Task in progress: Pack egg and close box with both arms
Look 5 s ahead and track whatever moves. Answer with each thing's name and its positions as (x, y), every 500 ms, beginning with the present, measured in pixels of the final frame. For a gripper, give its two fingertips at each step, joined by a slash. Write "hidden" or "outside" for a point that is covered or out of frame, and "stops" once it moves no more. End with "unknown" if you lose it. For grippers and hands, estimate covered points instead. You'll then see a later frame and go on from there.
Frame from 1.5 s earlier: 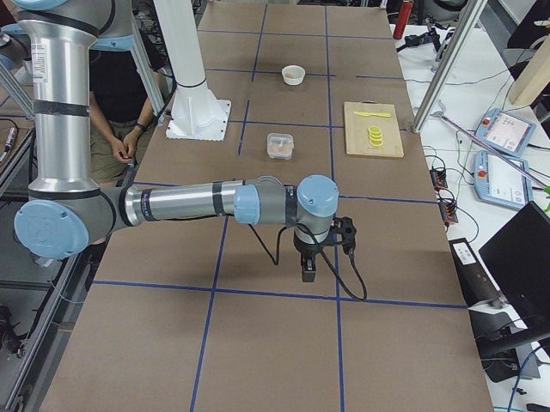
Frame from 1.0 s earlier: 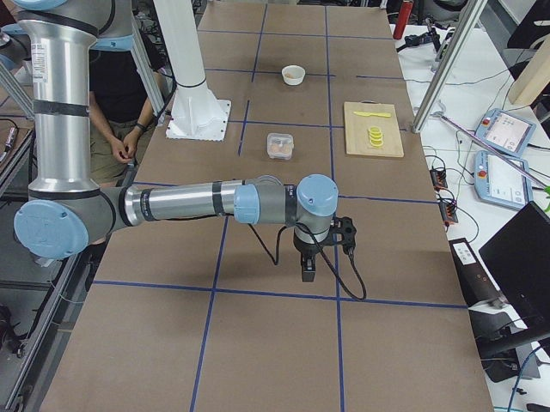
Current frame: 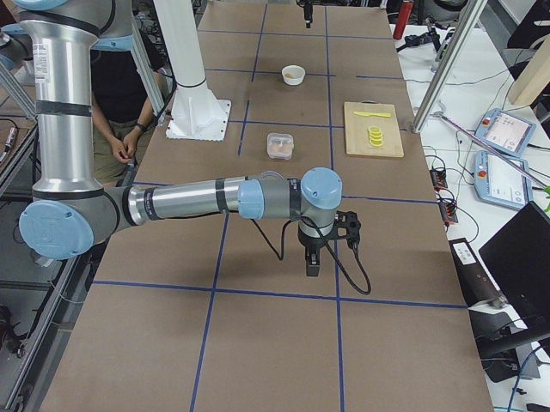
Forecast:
robot's left gripper: (313, 22)/(311, 27) (308, 38)/(304, 44) (303, 48)/(299, 54) (302, 55)/(298, 61) (301, 61)/(297, 68) (300, 66)/(296, 73) (299, 68)/(295, 74) (296, 70)/(291, 77) stops

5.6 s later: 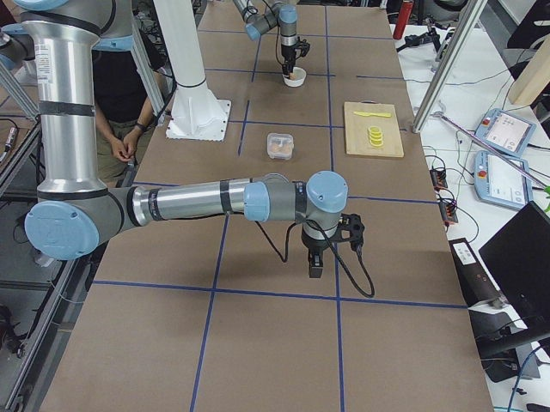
brown egg: (294, 76) (298, 73) (302, 69) (300, 85) (297, 105) (295, 126) (294, 131) (292, 133) (287, 137) (284, 141) hidden
robot's left gripper: (293, 74)/(290, 79) (295, 69)/(292, 73) (301, 65)/(299, 69) (306, 86)/(305, 88) (298, 112)/(297, 114) (293, 129)/(291, 132) (294, 131)/(291, 135) (294, 131)/(291, 135) (294, 128)/(289, 134) (300, 118)/(294, 124) (309, 102)/(305, 107)
robot's right gripper: (312, 243)/(313, 272) (313, 242)/(314, 271) (314, 240)/(316, 269) (314, 239)/(316, 269) (314, 238)/(315, 268) (313, 239)/(315, 268) (314, 238)/(315, 267) (315, 238)/(316, 267) (316, 237)/(317, 266) (319, 230)/(319, 259) (317, 199)/(315, 224)

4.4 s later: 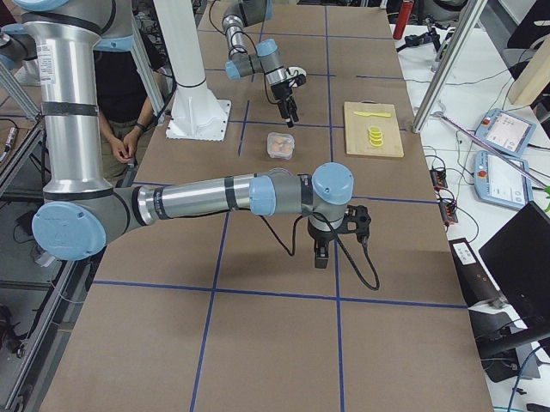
robot's left gripper: (298, 121)/(293, 126) (308, 106)/(303, 111) (319, 80)/(314, 88) (332, 53)/(327, 64) (344, 25)/(337, 37) (353, 8)/(346, 21) (354, 5)/(347, 18) (351, 4)/(344, 17) outside/(337, 9) outside/(329, 3) outside
robot's right gripper: (318, 233)/(319, 262) (318, 206)/(317, 233) (311, 179)/(308, 199) (294, 169)/(292, 179) (283, 160)/(282, 163) (279, 149)/(279, 149) (280, 135)/(280, 135) (282, 119)/(282, 119) (285, 103)/(285, 106) (308, 97)/(307, 115) (330, 117)/(331, 137)

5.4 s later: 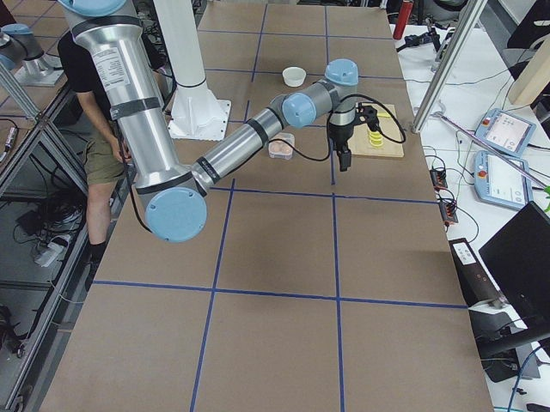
robot's right gripper: (336, 153)/(343, 172) (332, 216)/(343, 242) (316, 252)/(325, 281) (313, 263)/(321, 294) (304, 279)/(309, 311) (303, 280)/(306, 311) (309, 278)/(310, 310) (313, 277)/(312, 309) (315, 272)/(313, 303) (317, 268)/(316, 299) (318, 267)/(318, 299)

